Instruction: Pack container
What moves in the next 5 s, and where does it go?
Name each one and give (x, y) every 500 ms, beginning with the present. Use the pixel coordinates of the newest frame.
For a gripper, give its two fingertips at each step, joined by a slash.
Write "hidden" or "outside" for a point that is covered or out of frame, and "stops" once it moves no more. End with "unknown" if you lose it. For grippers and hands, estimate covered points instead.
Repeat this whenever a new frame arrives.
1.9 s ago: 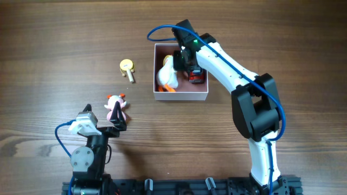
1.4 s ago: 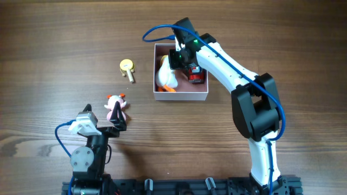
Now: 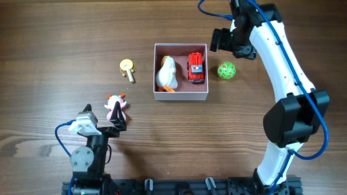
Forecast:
green patterned ball: (227, 70) (227, 70) (227, 71) (226, 71) (226, 71) (225, 61) (224, 45) (207, 64) (204, 73) (199, 77) (198, 83)
robot's right gripper: (214, 49)/(240, 55) (219, 54)/(243, 63) (220, 72)/(244, 79) (216, 66)/(240, 73) (218, 68)/(234, 72) (225, 73)/(232, 75) (222, 40)/(230, 42) (200, 63)/(208, 63) (201, 75)/(210, 75) (195, 73)/(203, 73) (194, 82)/(202, 82)

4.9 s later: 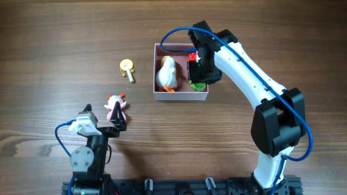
robot's right gripper: (194, 82)/(202, 82) (194, 82)/(203, 82) (193, 82)/(204, 82) (191, 82)/(206, 82) (191, 82)/(206, 82) (191, 82)/(206, 82) (190, 79)/(205, 79) (190, 80)/(206, 80) (189, 78)/(206, 78) (191, 78)/(209, 78) (191, 78)/(210, 77)

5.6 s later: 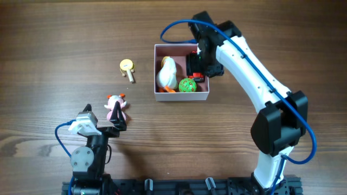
green patterned ball: (188, 86) (194, 87) (197, 87) stops
robot's left gripper: (91, 105)/(117, 102) (91, 105)/(117, 102) (91, 105)/(117, 102) (91, 105)/(117, 102) (90, 105)/(117, 102) (88, 96)/(117, 99) (86, 86)/(116, 83) (103, 95)/(128, 83) (101, 104)/(126, 91) (99, 105)/(125, 97) (102, 114)/(128, 107)
robot's right gripper: (190, 73)/(210, 73) (239, 45)/(265, 56) (292, 45)/(315, 62) (293, 52)/(316, 68) (298, 38)/(320, 55) stops

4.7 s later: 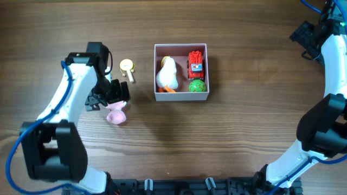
pink duck toy with hat: (116, 109) (116, 109) (116, 109) (116, 109) (117, 109) (117, 109) (113, 79) (149, 60) (177, 54) (181, 60) (185, 68)
robot's left gripper: (101, 109)/(127, 102) (104, 119)/(129, 112) (106, 114)/(130, 107) (106, 117)/(131, 110) (110, 116)/(127, 111) (116, 115)/(121, 113) (113, 83)/(114, 82) (152, 54)/(152, 54) (172, 55)/(172, 55) (182, 61)/(182, 61) (186, 69)/(186, 69)

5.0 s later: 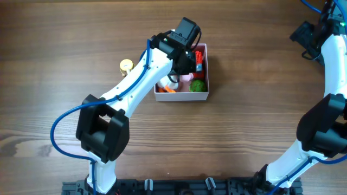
pink duck toy with hat: (185, 68) (185, 66) (182, 76) stops
robot's left gripper: (186, 69)/(186, 69) (186, 67)/(186, 67) (174, 68)/(198, 67) (168, 65)/(194, 63) (122, 48)/(149, 38) (114, 61)/(139, 50) (117, 74)/(139, 59) (114, 76)/(136, 65) (118, 79)/(141, 69) (119, 81)/(142, 72) (119, 80)/(142, 72)

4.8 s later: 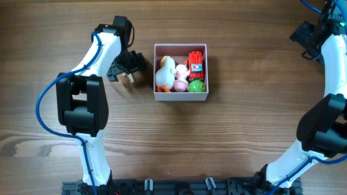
yellow wooden rattle drum: (127, 69) (127, 69) (127, 69) (127, 69) (127, 69) (127, 66) (136, 60) (159, 59) (174, 58) (173, 61) (173, 62)
robot's left gripper: (119, 80)/(142, 72) (119, 81)/(142, 72) (120, 84)/(143, 76) (127, 82)/(137, 78) (130, 81)/(133, 79) (131, 81)/(132, 80) (132, 53)/(134, 52) (181, 53)/(186, 53) (173, 54)/(187, 50) (147, 57)/(173, 47) (105, 74)/(134, 57)

